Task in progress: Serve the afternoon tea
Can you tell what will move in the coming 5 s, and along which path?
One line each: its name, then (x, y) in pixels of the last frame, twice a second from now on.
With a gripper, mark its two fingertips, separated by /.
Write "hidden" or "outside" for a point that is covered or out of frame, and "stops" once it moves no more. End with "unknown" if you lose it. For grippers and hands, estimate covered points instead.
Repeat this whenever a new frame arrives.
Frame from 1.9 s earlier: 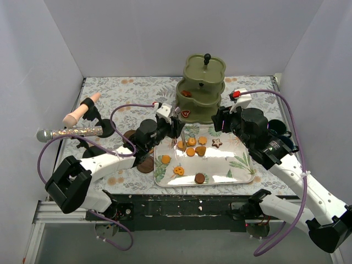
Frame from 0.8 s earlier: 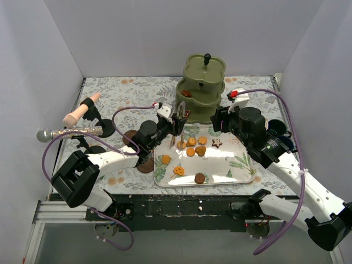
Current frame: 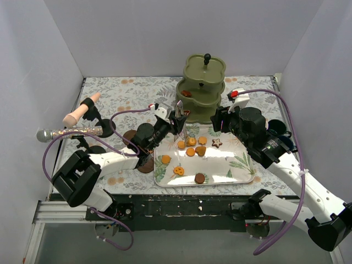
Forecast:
metal serving tongs: (180, 123) (180, 126) (180, 125) (182, 111) (193, 93) (200, 88) (202, 81) (204, 78) (204, 77) (200, 80) (190, 94)
orange flower cookie: (181, 145) (181, 145) (180, 142) (182, 128) (194, 111) (198, 105) (202, 97) stops
left gripper: (175, 113)/(187, 117) (176, 116)/(187, 119) (176, 114)/(186, 118) (177, 101)/(187, 104) (187, 82)/(198, 87) (196, 78)/(206, 80) (198, 71)/(209, 74) (200, 69)/(210, 73) (199, 69)/(210, 72) (196, 71)/(207, 75) (187, 82)/(198, 86)
right gripper: (211, 117)/(215, 131) (211, 117)/(215, 131) (211, 117)/(215, 131) (213, 117)/(216, 131) (215, 114)/(218, 129) (217, 113)/(219, 128) (217, 113)/(220, 128) (217, 113)/(220, 128) (217, 113)/(220, 128) (216, 109)/(220, 125) (211, 105)/(218, 121)

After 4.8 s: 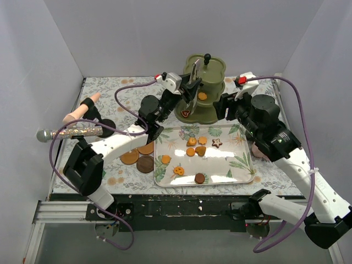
metal serving tongs: (193, 87) (183, 106) (174, 122) (167, 132) (162, 140) (161, 141) (162, 143) (162, 143) (162, 142) (165, 138) (169, 131)
orange leaf-shaped cookie: (166, 159) (166, 159) (166, 159) (166, 159) (165, 159) (165, 159) (164, 159) (164, 159) (163, 159) (165, 155) (171, 149)
left gripper: (190, 75)/(202, 79) (181, 95)/(191, 100) (170, 110)/(181, 114) (162, 119)/(173, 124) (155, 127)/(167, 130) (154, 129)/(166, 132) (155, 131)/(167, 135) (156, 131)/(168, 135) (158, 130)/(169, 135) (160, 126)/(171, 130) (163, 119)/(174, 122)
right gripper: (213, 103)/(219, 119) (208, 109)/(216, 124) (206, 116)/(217, 131) (207, 117)/(217, 132) (206, 118)/(217, 134) (205, 119)/(216, 134) stops

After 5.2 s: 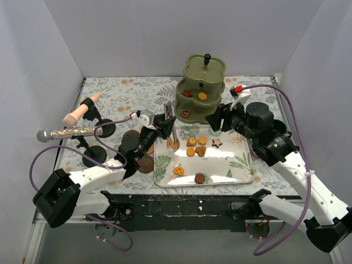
metal serving tongs: (171, 125) (182, 116) (192, 107) (193, 102) (194, 101) (194, 100) (194, 100) (189, 99) (185, 98) (183, 88) (192, 80)
orange leaf-shaped cookie: (174, 145) (182, 134) (190, 123) (192, 118) (191, 116) (191, 116) (190, 117) (188, 115) (186, 113) (185, 104) (193, 96)
left gripper: (165, 114)/(177, 117) (177, 105)/(187, 108) (188, 97)/(197, 99) (190, 93)/(198, 95) (191, 91)/(198, 94) (191, 90)/(199, 93) (191, 90)/(198, 93) (185, 90)/(193, 92) (179, 89)/(189, 91) (177, 79)/(188, 81) (187, 71)/(197, 74)

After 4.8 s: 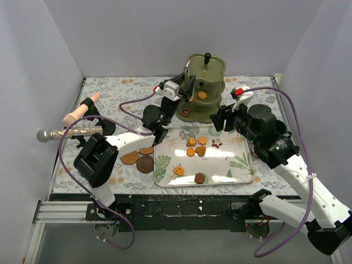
metal serving tongs: (190, 82) (196, 78) (197, 78) (197, 78) (197, 78) (198, 79) (185, 100) (172, 140) (174, 156) (176, 162) (180, 162)
orange leaf-shaped cookie: (191, 98) (197, 93) (196, 93) hidden hidden hidden (195, 92) stops
left gripper: (184, 73)/(195, 76) (191, 68)/(201, 71) (195, 69)/(204, 72) (195, 68)/(204, 71) (195, 67)/(204, 71) (196, 69)/(206, 74) (183, 89)/(193, 96) (179, 127)/(184, 136) (182, 143)/(187, 153) (184, 148)/(189, 160) (184, 148)/(189, 160)
right gripper: (210, 116)/(218, 131) (209, 117)/(217, 131) (209, 117)/(216, 131) (209, 117)/(216, 131) (209, 116)/(217, 131) (212, 107)/(222, 124) (219, 106)/(209, 122) (208, 118)/(204, 136) (198, 128)/(197, 146) (190, 139)/(191, 154) (189, 140)/(190, 157)

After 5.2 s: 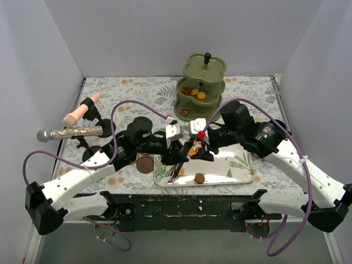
metal serving tongs: (181, 162) (181, 163) (181, 162) (180, 159) (177, 155) (175, 151) (174, 154) stops
left gripper: (184, 148)/(189, 160) (184, 149)/(189, 160) (184, 150)/(190, 160) (182, 148)/(188, 158) (178, 143)/(185, 149) (174, 139)/(183, 140) (171, 139)/(181, 143) (170, 140)/(181, 143) (163, 127)/(177, 133) (137, 94)/(146, 112) (136, 95)/(146, 112)
right gripper: (189, 141)/(190, 158) (187, 142)/(188, 160) (185, 142)/(186, 157) (185, 141)/(185, 154) (190, 133)/(193, 148) (208, 127)/(217, 144) (211, 128)/(219, 145) (208, 132)/(215, 148) (195, 140)/(201, 150) (171, 151)/(181, 151) (168, 152)/(180, 152)

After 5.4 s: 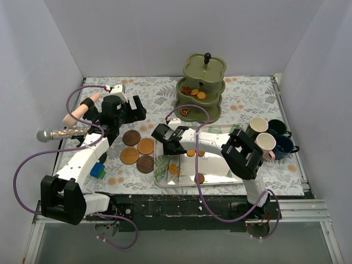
metal serving tongs: (174, 156) (178, 149) (192, 144) (185, 146) (178, 149) (173, 152) (170, 154) (171, 155) (188, 128) (213, 101) (227, 88)
right gripper: (166, 153)/(180, 153) (173, 146)/(183, 147) (187, 144)/(196, 145) (180, 147)/(190, 147) (173, 149)/(183, 149) (167, 153)/(177, 152) (163, 156)/(174, 154) (164, 156)/(174, 154) (182, 131)/(192, 130) (207, 107)/(216, 108) (219, 94)/(229, 95)

